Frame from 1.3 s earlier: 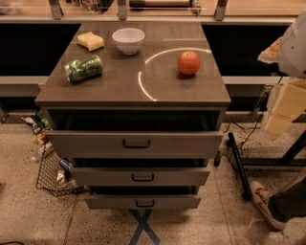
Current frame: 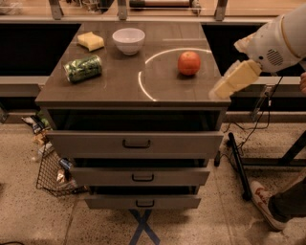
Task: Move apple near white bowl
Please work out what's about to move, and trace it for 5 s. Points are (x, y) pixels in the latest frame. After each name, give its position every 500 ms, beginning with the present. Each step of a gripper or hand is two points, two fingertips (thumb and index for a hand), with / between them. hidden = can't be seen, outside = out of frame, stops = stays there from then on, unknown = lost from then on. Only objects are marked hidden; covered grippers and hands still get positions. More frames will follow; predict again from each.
red apple: (189, 63) (189, 63) (189, 63) (189, 63) (189, 63) (189, 63) (189, 63) (189, 63) (186, 63) (180, 58) (164, 48)
robot gripper with yellow fingers: (212, 96)/(236, 44) (197, 86)/(230, 49) (190, 75)/(227, 48) (189, 75)/(227, 48) (188, 77)/(224, 47) (189, 80)/(223, 51) (185, 81)/(218, 53) (177, 79)/(208, 52) (173, 75)/(197, 54) (168, 67)/(185, 52) (153, 57)/(170, 42)
human hand: (302, 76)/(301, 85) (303, 78)/(301, 86) (304, 82)/(302, 89) (304, 83)/(303, 89) outside outside outside outside outside (302, 75)/(301, 82) (303, 75)/(301, 83)

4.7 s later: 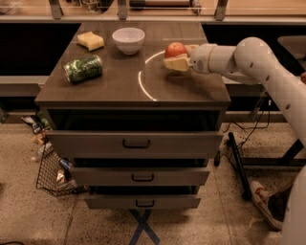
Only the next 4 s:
red apple: (176, 54) (162, 48) (155, 50) stops
robot gripper with yellow fingers: (165, 63)/(182, 47) (151, 57)/(167, 42) (144, 58)/(160, 44) (145, 56)/(160, 42) (145, 54)/(160, 40) (143, 56)/(163, 39) (139, 62)/(173, 38) (151, 58)/(187, 34) (167, 50)/(206, 27)
human hand: (303, 75)/(302, 82) (303, 75)/(301, 84) (302, 75)/(301, 85) (302, 75)/(301, 85) (300, 61)/(299, 71) (299, 44)/(295, 55) (300, 40)/(291, 48) (301, 39)/(292, 51) outside

